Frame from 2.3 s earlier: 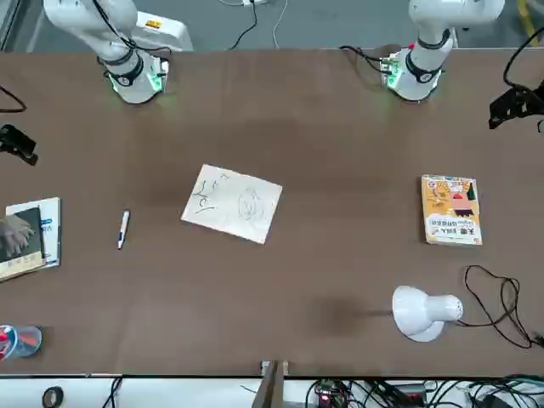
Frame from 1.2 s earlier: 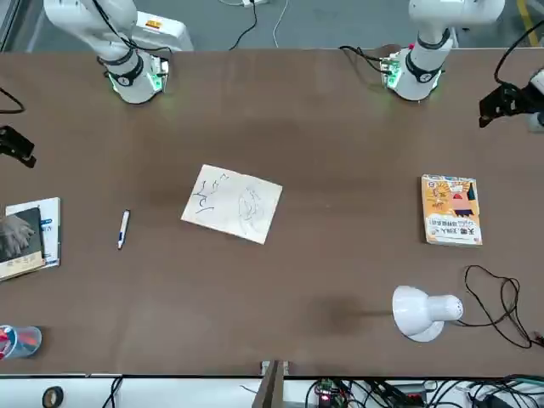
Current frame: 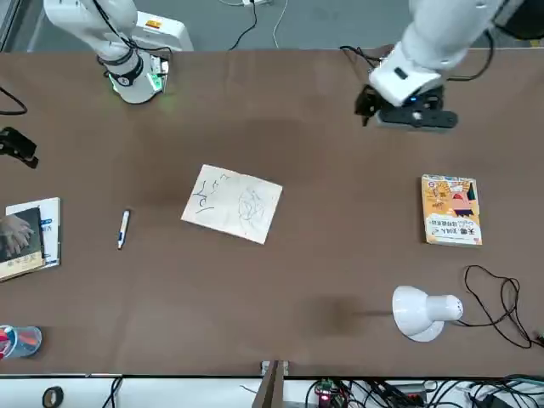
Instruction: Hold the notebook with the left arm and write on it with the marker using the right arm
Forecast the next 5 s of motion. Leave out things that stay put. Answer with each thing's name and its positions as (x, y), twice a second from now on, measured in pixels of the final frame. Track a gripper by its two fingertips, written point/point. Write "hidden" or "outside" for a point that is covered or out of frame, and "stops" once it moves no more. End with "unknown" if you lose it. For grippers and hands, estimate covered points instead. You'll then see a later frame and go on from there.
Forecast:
left gripper: (35, 167)/(28, 162) (39, 164)/(32, 160) (45, 160)/(8, 156) (48, 159)/(3, 156) stops
right gripper: (365, 125)/(411, 125) (316, 126)/(360, 129) (287, 141)/(324, 143) (274, 156)/(306, 159) (264, 171)/(292, 174) (259, 183)/(285, 185) (258, 190)/(282, 193) (257, 196)/(276, 199) (254, 202)/(269, 204) (259, 210)/(267, 211) (263, 213)/(268, 214)

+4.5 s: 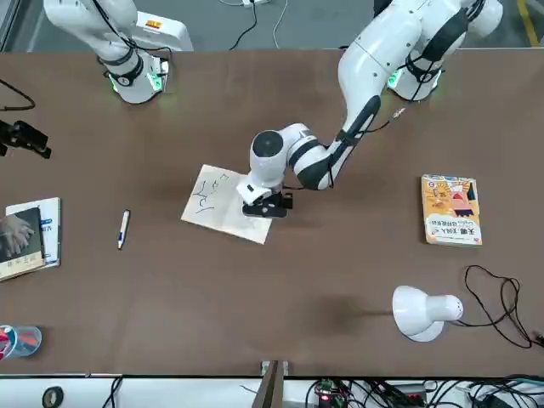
left gripper: (48, 158)/(3, 156) (48, 158)/(3, 156) (48, 159)/(3, 156) (49, 159)/(4, 156) (50, 159)/(5, 157) (54, 160)/(9, 158) (60, 160)/(16, 160) (69, 162)/(27, 163) (80, 174)/(41, 177) (94, 192)/(56, 195) (105, 200)/(69, 203)

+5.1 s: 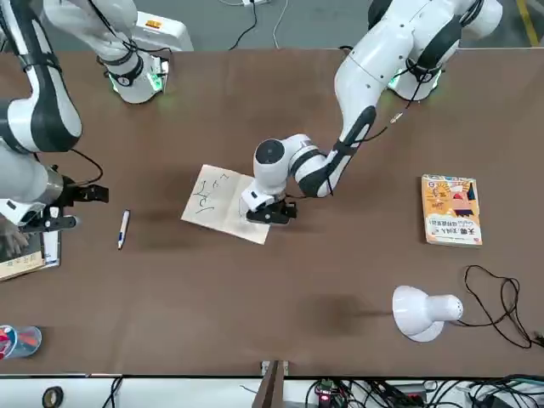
left gripper: (107, 201)/(71, 205) (114, 209)/(81, 212) (121, 215)/(89, 218) (126, 217)/(95, 221) (129, 218)/(99, 222) (131, 222)/(104, 224) (133, 225)/(107, 226) (133, 226)/(108, 227) stops

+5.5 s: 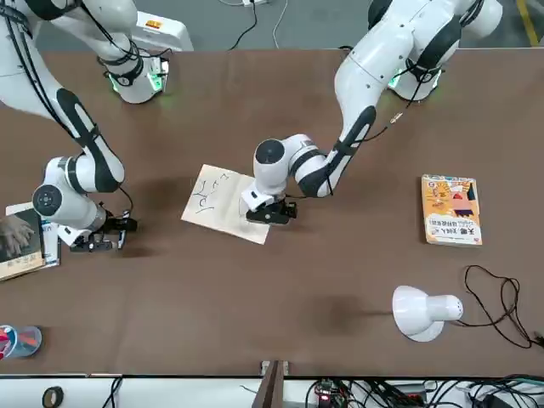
white and blue marker: (123, 229) (123, 230) (121, 230) (120, 230) (121, 231) (127, 229) (142, 226) (157, 223) (173, 218) (200, 209) (208, 196)
left gripper: (132, 230)/(110, 230) (129, 231)/(114, 230) (125, 231)/(116, 230) (123, 231)/(118, 230) (124, 232)/(119, 230) (130, 232)/(125, 229) (144, 231)/(140, 228) (159, 229)/(154, 226) (174, 225)/(170, 221) (200, 213)/(197, 210) (210, 203)/(207, 200)

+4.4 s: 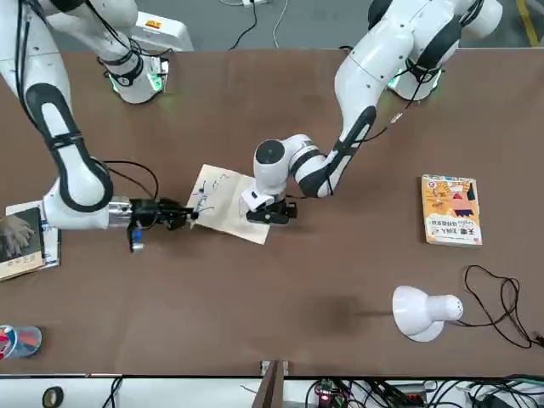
white and blue marker: (197, 212) (209, 196) (203, 196) (196, 196) (197, 192) (209, 185) (215, 182) stops
left gripper: (197, 216)/(194, 212) (212, 203)/(208, 200) (205, 202)/(201, 199) (199, 201)/(195, 198) (199, 197)/(195, 193) (212, 188)/(208, 185) (218, 185)/(213, 181) stops

